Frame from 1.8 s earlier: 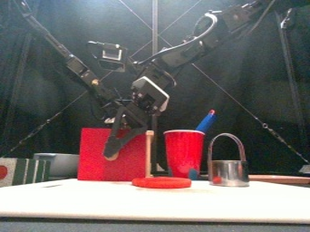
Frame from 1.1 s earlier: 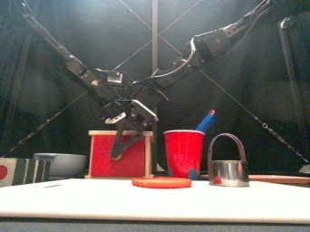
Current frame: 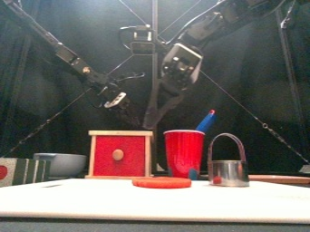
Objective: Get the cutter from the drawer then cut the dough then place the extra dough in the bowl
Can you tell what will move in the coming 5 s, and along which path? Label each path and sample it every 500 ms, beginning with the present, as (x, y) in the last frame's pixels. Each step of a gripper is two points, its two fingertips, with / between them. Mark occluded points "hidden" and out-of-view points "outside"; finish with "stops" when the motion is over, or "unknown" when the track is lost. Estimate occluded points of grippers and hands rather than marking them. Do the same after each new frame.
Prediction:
round metal cutter with handle: (228, 166) (228, 166) (228, 166) (228, 165) (219, 159) (179, 145) (163, 152) (163, 157) stops
robot's left gripper: (134, 118)/(138, 119) (141, 86)/(145, 82) (136, 73)/(138, 65) (127, 75)/(129, 66) (118, 83)/(119, 74) (115, 86)/(116, 78) (111, 91)/(111, 83) (110, 92)/(110, 84) (110, 92)/(110, 84) (109, 93)/(109, 85) (118, 87)/(116, 74)
robot's right gripper: (148, 113)/(148, 113) (197, 111)/(196, 111) (222, 113)/(208, 120) (226, 132)/(211, 136) (216, 124)/(211, 126) (175, 114)/(172, 116) (161, 119)/(159, 121) (161, 125)/(159, 126) (157, 123)/(153, 126) (161, 116)/(154, 121) (187, 91)/(174, 100)

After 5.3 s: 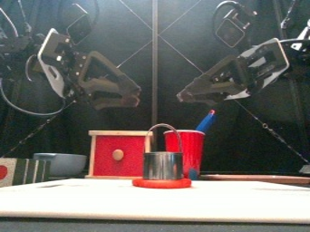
round metal cutter with handle: (163, 158) (163, 158) (163, 158) (163, 158) (163, 158) (163, 158) (164, 158) (164, 159) (164, 164) stops
robot's left gripper: (127, 92)/(124, 78) (136, 119)/(136, 111) (139, 128)/(141, 122) (141, 130)/(144, 124) (143, 132)/(147, 126) (143, 134)/(146, 129) (141, 138)/(144, 134) (140, 142)/(141, 139) (135, 163)/(136, 163) (133, 169)/(134, 169) (141, 150)/(143, 144)
robot's right gripper: (199, 79)/(184, 89) (188, 106)/(174, 112) (188, 122)/(174, 126) (187, 123)/(173, 126) (189, 120)/(175, 125) (186, 126)/(174, 130) (184, 129)/(179, 131) (184, 133)/(180, 134) (184, 151)/(181, 151) (185, 154)/(182, 155) (181, 148)/(177, 149)

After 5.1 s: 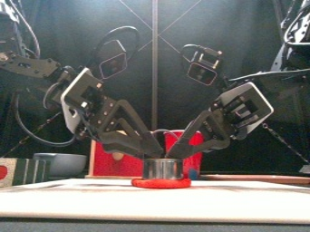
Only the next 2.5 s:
robot's left gripper: (143, 145)/(145, 137) (151, 125)/(152, 113) (134, 115)/(130, 104) (131, 145)/(130, 144) (132, 158)/(131, 159) (133, 165)/(132, 166)
robot's right gripper: (180, 145)/(176, 147) (173, 125)/(166, 131) (172, 122)/(165, 128) (169, 124)/(163, 130) (171, 126)/(165, 131) (169, 128)/(164, 133)

